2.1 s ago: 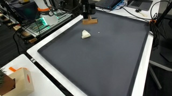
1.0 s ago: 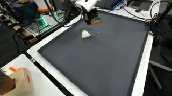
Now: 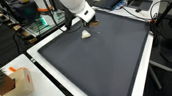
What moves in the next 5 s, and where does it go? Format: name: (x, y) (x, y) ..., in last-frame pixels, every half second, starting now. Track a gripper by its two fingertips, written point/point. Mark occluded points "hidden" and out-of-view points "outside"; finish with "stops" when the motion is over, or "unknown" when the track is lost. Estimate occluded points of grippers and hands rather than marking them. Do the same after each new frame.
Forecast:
wooden dough roller: (92, 23) (91, 23) (91, 24) (91, 25) (91, 25) (91, 24) (91, 22) (88, 20) (86, 17) (82, 15) (81, 13)
black robot gripper: (88, 23)/(92, 22) (88, 24)/(92, 23) (88, 25)/(92, 24) (88, 26)/(91, 25) (87, 27)/(91, 25) (87, 25)/(91, 25) (87, 23)/(91, 22) (85, 19)/(89, 18) (84, 14)/(88, 14) (80, 9)/(84, 8) (79, 3)/(83, 2)

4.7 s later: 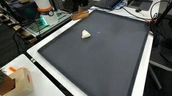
wooden dough roller: (80, 14) (81, 12) (82, 16) (82, 21) (83, 26) (84, 31) (85, 32) (86, 32) (88, 33) (89, 33) (91, 34)
black robot gripper: (78, 7)/(83, 6) (80, 1)/(84, 0) (81, 7)/(84, 6) (82, 13)/(85, 12) (83, 19)/(85, 18) (83, 24)/(86, 23) (84, 25)/(87, 23) (85, 25)/(88, 23) (87, 25)/(90, 24) (88, 26)/(91, 24) (90, 26)/(92, 25)

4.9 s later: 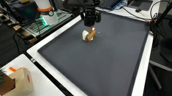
wooden dough roller: (91, 34) (92, 35) (93, 35) (94, 34) (97, 29) (96, 18) (95, 12) (95, 8) (96, 8) (97, 11) (97, 14)
black robot gripper: (89, 26)/(92, 25) (90, 27)/(93, 25) (90, 27)/(93, 25) (91, 25)/(94, 24) (94, 19)/(96, 17) (93, 9)/(96, 7) (92, 4)/(95, 3) (91, 0)/(95, 0) (92, 1)/(96, 0) (93, 6)/(97, 5) (94, 10)/(97, 9)

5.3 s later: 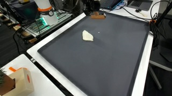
wooden dough roller: (97, 16) (96, 18) (95, 20) (95, 22) (95, 24) (93, 25) (91, 26) (87, 25) (86, 23) (86, 27) (82, 32)
black robot gripper: (94, 12)/(97, 12) (93, 14)/(97, 15) (92, 17)/(96, 17) (91, 19)/(95, 20) (91, 20)/(95, 21) (90, 20)/(93, 21) (87, 19)/(90, 21) (84, 17)/(87, 18) (82, 14)/(86, 16) (82, 18)/(85, 20) (81, 22)/(82, 24)

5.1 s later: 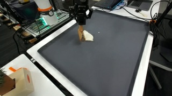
wooden dough roller: (81, 33) (76, 33) (75, 34) (73, 34) (72, 35) (71, 35) (72, 35) (73, 36) (74, 36) (75, 36) (77, 36)
black robot gripper: (80, 23)/(81, 25) (77, 23)/(77, 25) (77, 24)/(76, 26) (76, 25)/(75, 27) (75, 25)/(75, 28) (75, 26)/(75, 28) (76, 26)/(75, 28) (76, 26)/(77, 29) (77, 27)/(78, 29) (78, 27)/(80, 29) (79, 27)/(82, 29)

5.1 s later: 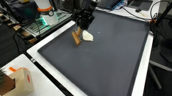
wooden dough roller: (77, 36) (78, 33) (80, 25) (80, 18) (80, 15) (80, 13) (82, 17) (86, 26) (86, 30) stops
black robot gripper: (80, 27)/(82, 29) (78, 22)/(82, 24) (78, 13)/(82, 15) (78, 5)/(83, 6) (77, 2)/(82, 2) (77, 0)/(82, 0) (80, 5)/(84, 4) (84, 15)/(88, 15) (84, 21)/(88, 20) (84, 22)/(88, 21) (84, 22)/(88, 22)

